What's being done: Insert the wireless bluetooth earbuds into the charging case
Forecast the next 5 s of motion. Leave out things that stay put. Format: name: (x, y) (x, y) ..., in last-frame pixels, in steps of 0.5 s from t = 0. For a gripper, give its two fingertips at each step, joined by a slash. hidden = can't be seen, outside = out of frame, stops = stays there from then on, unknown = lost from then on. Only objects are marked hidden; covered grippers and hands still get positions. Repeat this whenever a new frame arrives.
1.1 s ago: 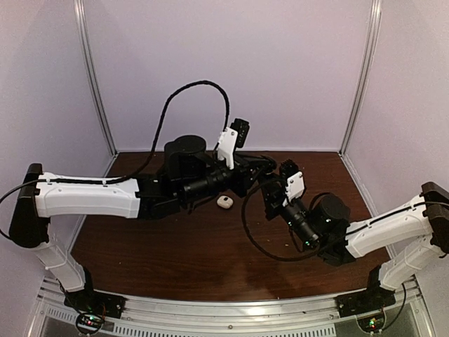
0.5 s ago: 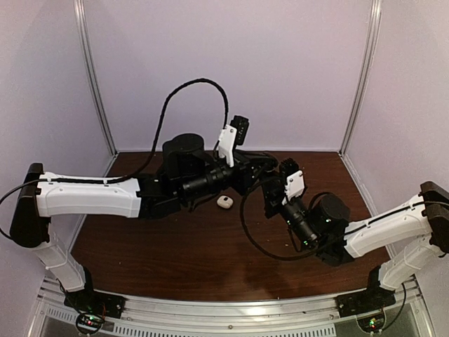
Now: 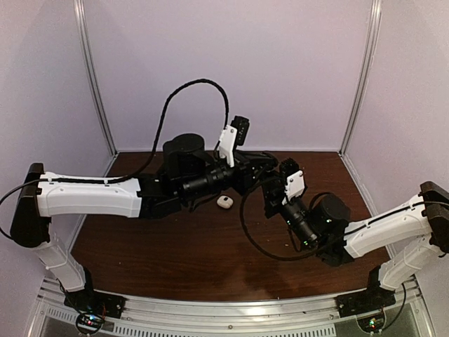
black earbud charging case: (267, 162) (270, 161) (270, 162) (269, 163) (267, 185) (262, 201) stops
left gripper: (274, 163)/(270, 157) (276, 164)/(273, 159) (269, 171)/(255, 155) (257, 164)/(235, 142) (253, 188)/(240, 160) (255, 200)/(249, 172) (260, 210)/(255, 186) (261, 213)/(260, 195) (261, 221)/(257, 189) (252, 229)/(247, 185) (260, 225)/(252, 194)
right gripper: (260, 172)/(272, 168) (262, 171)/(275, 168) (262, 172)/(275, 168) (260, 173)/(274, 168) (261, 198)/(270, 189) (258, 216)/(265, 204) (257, 220)/(264, 207) (257, 218)/(264, 205) (257, 215)/(265, 203) stops

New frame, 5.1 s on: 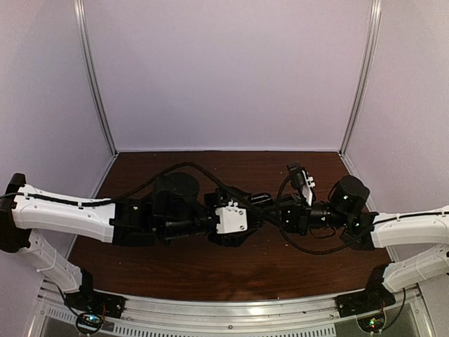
black earbud charging case: (260, 202) (257, 206) (257, 207) (226, 185) (201, 184) (199, 199) (200, 201) stops
left gripper: (262, 223)/(254, 197) (265, 216)/(260, 199) (265, 215)/(260, 200) (231, 194)/(226, 178) (206, 190)/(203, 178) (203, 205)/(202, 194) (203, 207)/(204, 196) (202, 211)/(205, 201) (205, 180)/(207, 171) (166, 136)/(170, 130) (176, 177)/(177, 172)
right gripper: (257, 213)/(265, 201) (254, 217)/(260, 206) (255, 218)/(261, 204) (268, 206)/(270, 188) (274, 203)/(278, 185) (275, 202)/(281, 188) (274, 201)/(283, 189) (271, 194)/(275, 191) (277, 174)/(281, 171) (305, 154)/(309, 151) (310, 179)/(315, 176)

